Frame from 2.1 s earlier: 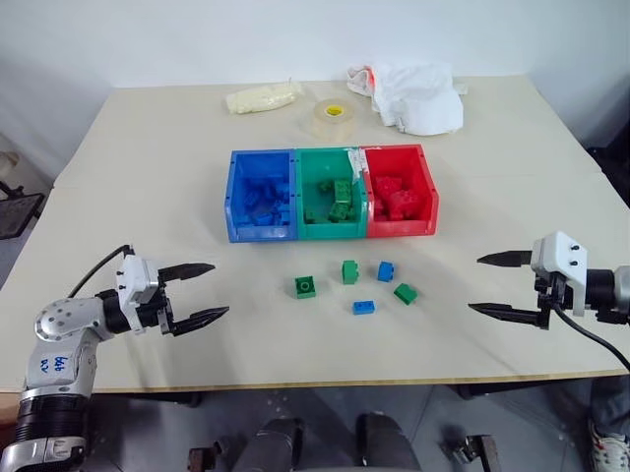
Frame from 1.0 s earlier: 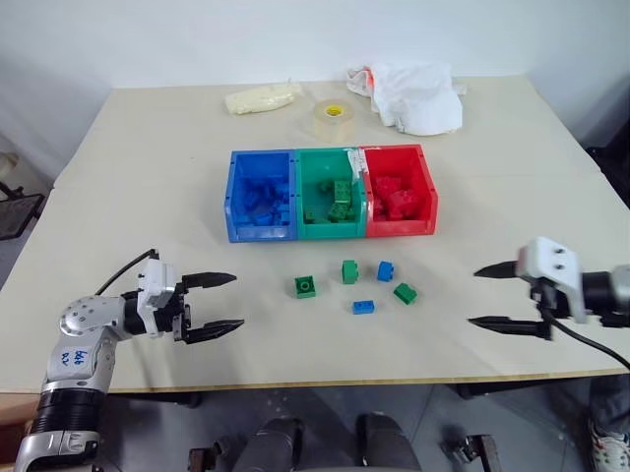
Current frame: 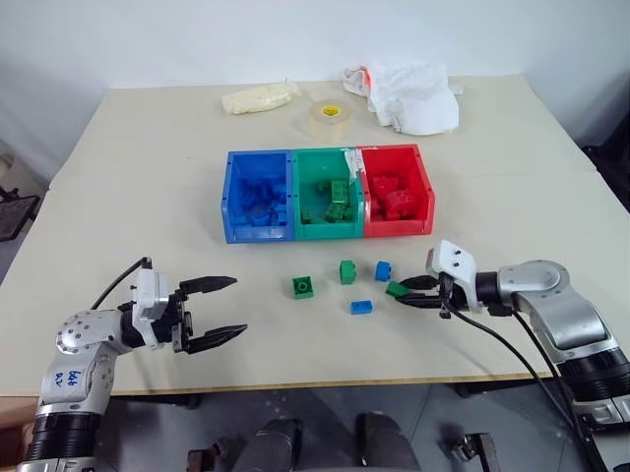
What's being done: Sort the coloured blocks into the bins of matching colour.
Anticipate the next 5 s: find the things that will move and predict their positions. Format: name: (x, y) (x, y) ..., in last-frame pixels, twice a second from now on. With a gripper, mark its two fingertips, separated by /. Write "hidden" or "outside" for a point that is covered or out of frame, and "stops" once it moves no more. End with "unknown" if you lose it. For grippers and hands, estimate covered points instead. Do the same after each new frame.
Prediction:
green block: (398, 290) (364, 250) (324, 209) (310, 193) (311, 193) (312, 193) (309, 193) (305, 193) hidden (300, 194) (305, 193)
small blue block: (383, 270) (380, 269) (376, 268) (375, 268) (376, 268) (377, 268) (366, 251) (309, 205) (244, 181) (236, 197) (240, 199)
oblong blue block: (361, 307) (358, 307) (353, 307) stops
green studded block: (348, 271) (344, 271) (339, 271) (339, 271) (340, 271) (340, 271) (338, 271) stops
square green block: (302, 287) (299, 288) (294, 289) (294, 289) (295, 289) (295, 288) (293, 289) stops
left gripper: (237, 280)/(248, 325) (240, 270)/(251, 315) (243, 261)/(254, 306) (241, 258)/(254, 303) (241, 262)/(254, 307) (241, 267)/(255, 312) (239, 266)/(254, 311) (237, 255)/(253, 299) (236, 249)/(252, 293) (236, 248)/(252, 291) (237, 255)/(251, 298)
right gripper: (398, 283)/(395, 299) (379, 231)/(372, 257) (357, 173)/(345, 214) (368, 191)/(357, 235) (368, 217)/(360, 258) (368, 243)/(364, 281) (359, 240)/(355, 264) (305, 193)/(296, 217) (257, 168)/(247, 197) (294, 181)/(291, 225) (342, 229)/(337, 272)

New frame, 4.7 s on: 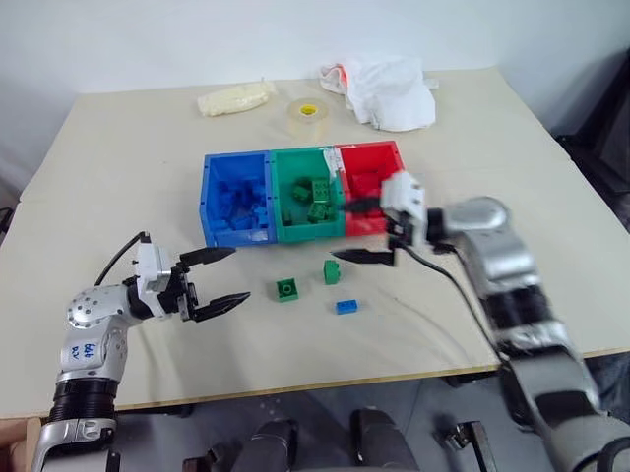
green block: (300, 194) (308, 193) (315, 193) (315, 193) hidden hidden hidden hidden (307, 193) stops
small blue block: (235, 200) (243, 199) (250, 198) (250, 198) (241, 199) (229, 202) (232, 201) (238, 199) stops
oblong blue block: (346, 307) (352, 307) (357, 307) (349, 278) (298, 241) (230, 210) (232, 208) (238, 207) stops
green studded block: (332, 271) (338, 272) (343, 272) (343, 272) (336, 272) (327, 272) (328, 272) (333, 272) (336, 271) (337, 268) (329, 211)
left gripper: (236, 250)/(251, 293) (237, 258)/(251, 302) (237, 266)/(252, 310) (241, 263)/(257, 306) (244, 257)/(260, 301) (246, 253)/(263, 297) (244, 253)/(260, 297) (242, 254)/(256, 297) (237, 258)/(251, 302) (227, 268)/(243, 313) (225, 267)/(243, 312)
right gripper: (339, 207)/(331, 254) (344, 244)/(341, 285) (349, 281)/(351, 316) (342, 269)/(342, 287) (301, 212)/(293, 235) (245, 148)/(226, 186) (299, 180)/(284, 224) (365, 223)/(355, 265) (372, 250)/(366, 289) (340, 258)/(337, 282) (319, 198)/(311, 221)

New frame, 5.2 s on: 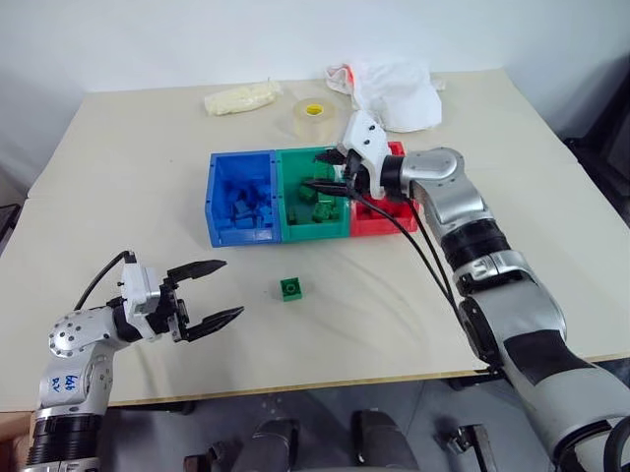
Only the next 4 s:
green block: (306, 194) (298, 194) (304, 194) (317, 193) (316, 193) (322, 192) (322, 192) hidden hidden
small blue block: (240, 199) (233, 200) (239, 199) (252, 198) (251, 198) (258, 197) (258, 197) hidden hidden
oblong blue block: (240, 206) (233, 208) (240, 208) (253, 205) (251, 205) (258, 204) (258, 204) hidden hidden
green studded block: (324, 174) (310, 198) (316, 198) (329, 198) stops
square green block: (290, 289) (285, 290) (289, 289) (300, 287) (299, 287) (304, 286) (307, 268) (316, 226) (324, 185)
left gripper: (226, 263)/(244, 308) (232, 259)/(249, 303) (208, 283)/(228, 327) (182, 299)/(207, 345) (269, 276)/(285, 319) (308, 268)/(317, 300) (314, 251)/(322, 274) (315, 195)/(331, 226) (316, 140)/(340, 178)
right gripper: (314, 156)/(301, 183) (320, 152)/(308, 198) (382, 242)/(386, 288) (401, 249)/(403, 293) (401, 249)/(399, 294) (416, 252)/(406, 297) (425, 245)/(412, 289) (431, 231)/(413, 275) (436, 218)/(414, 262)

